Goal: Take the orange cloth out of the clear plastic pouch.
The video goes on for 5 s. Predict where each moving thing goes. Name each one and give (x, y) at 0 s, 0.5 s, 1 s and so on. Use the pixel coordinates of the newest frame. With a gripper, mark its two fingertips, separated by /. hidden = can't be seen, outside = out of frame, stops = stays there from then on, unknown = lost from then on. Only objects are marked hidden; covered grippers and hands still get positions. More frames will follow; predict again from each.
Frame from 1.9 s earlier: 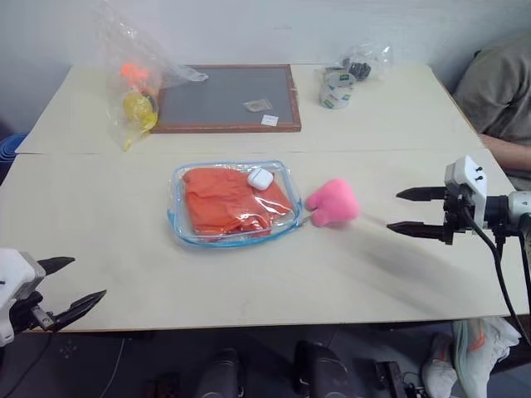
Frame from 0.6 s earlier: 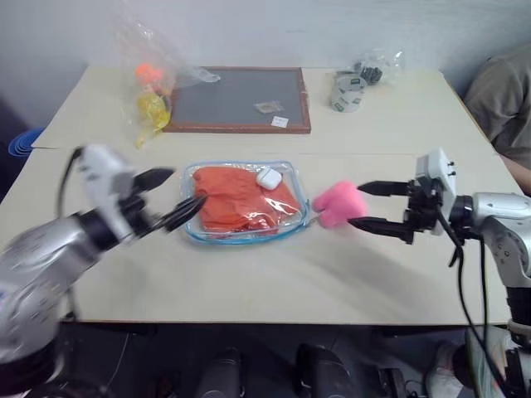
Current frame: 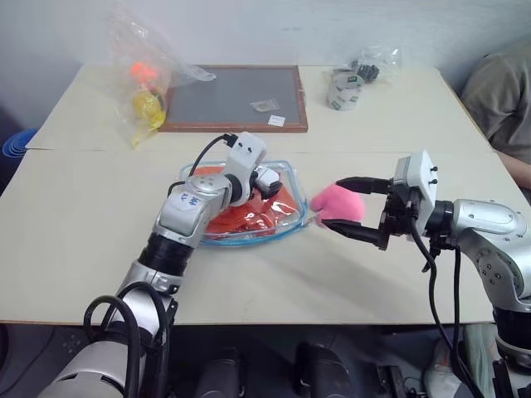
white earbud case: (265, 178) (269, 179) (63, 199) (40, 253) hidden (42, 255) (42, 255) (42, 255) hidden hidden hidden
pink plush heart: (336, 204) (336, 204) (336, 204) (336, 204) (336, 204) (336, 204) (334, 208) (332, 210) (329, 210) (336, 211) (287, 248)
left gripper: (256, 172)/(280, 185) (261, 173)/(279, 187) (56, 201)/(79, 201) (30, 253)/(63, 246) (145, 221)/(162, 249) (201, 222)/(208, 243) (205, 236)/(211, 242) (210, 237)/(210, 248) (205, 216)/(210, 250) (196, 199)/(208, 235) (205, 199)/(217, 234)
right gripper: (335, 182)/(320, 221) (334, 178)/(319, 216) (312, 190)/(303, 231) (296, 190)/(293, 232) (316, 199)/(311, 239) (329, 203)/(321, 241) (340, 208)/(333, 247) (359, 199)/(346, 230) (351, 197)/(335, 213) (351, 201)/(341, 211) (299, 236)/(300, 247)

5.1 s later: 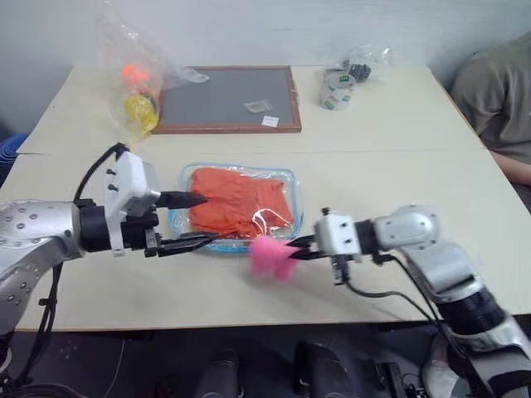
pink plush heart: (274, 258) (270, 260) (274, 267) (273, 268) (230, 265) (129, 245) (154, 249) (161, 252) (168, 255) (173, 256) (173, 256)
clear plastic pouch with blue trim: (237, 207) (237, 207) (237, 207) (236, 207) (237, 207) (251, 206) (251, 206) (256, 205) (260, 204) (263, 204) (265, 208)
orange cloth: (240, 204) (240, 204) (240, 204) (238, 204) (239, 205) (252, 204) (252, 204) (256, 203) (260, 202) (263, 202) (265, 206)
left gripper: (208, 200)/(220, 235) (251, 223)/(257, 257) (262, 259)/(265, 269) (261, 266)/(264, 271) (217, 265)/(221, 269) (121, 243)/(126, 247) (143, 234)/(159, 259) (180, 233)/(191, 249) (218, 231)/(222, 240) (242, 232)/(242, 237) (247, 232)/(247, 244)
right gripper: (285, 245)/(289, 256) (268, 239)/(275, 274) (304, 217)/(309, 259) (289, 221)/(295, 241) (293, 226)/(297, 230) (309, 222)/(314, 230) (308, 206)/(315, 245) (314, 216)/(318, 257) (320, 225)/(322, 268) (319, 233)/(320, 275) (315, 237)/(315, 272)

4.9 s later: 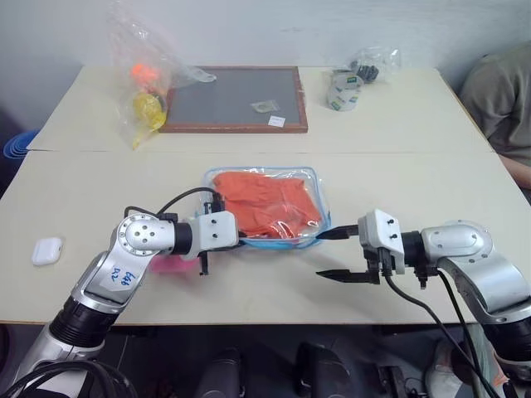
pink plush heart: (173, 256) (175, 256) (175, 255) (179, 253) (180, 247) (179, 247) (174, 255) (175, 257) (175, 259) (178, 259) (171, 267)
clear plastic pouch with blue trim: (265, 208) (265, 210) (265, 210) (267, 208) (266, 208) (259, 210) (243, 208) (254, 209) (265, 210) (275, 206) (246, 206)
orange cloth: (265, 206) (265, 206) (265, 206) (266, 207) (265, 209) (257, 208) (239, 204) (254, 230) (269, 255) (270, 279) (387, 221)
left gripper: (246, 235)/(246, 243) (249, 223)/(250, 250) (254, 230)/(253, 242) (259, 226)/(258, 231) (261, 230)/(261, 234) (261, 228)/(261, 232) (259, 224)/(258, 229) (255, 221)/(255, 225) (251, 217)/(252, 221) (251, 209)/(252, 213) (234, 230)/(235, 234)
right gripper: (315, 237)/(315, 273) (315, 235)/(315, 270) (313, 237)/(312, 264) (288, 240)/(287, 248) (280, 238)/(278, 244) (272, 208)/(264, 238) (248, 205)/(243, 227) (274, 221)/(272, 241) (300, 238)/(302, 254) (309, 261)/(315, 274) (431, 196)/(433, 207)

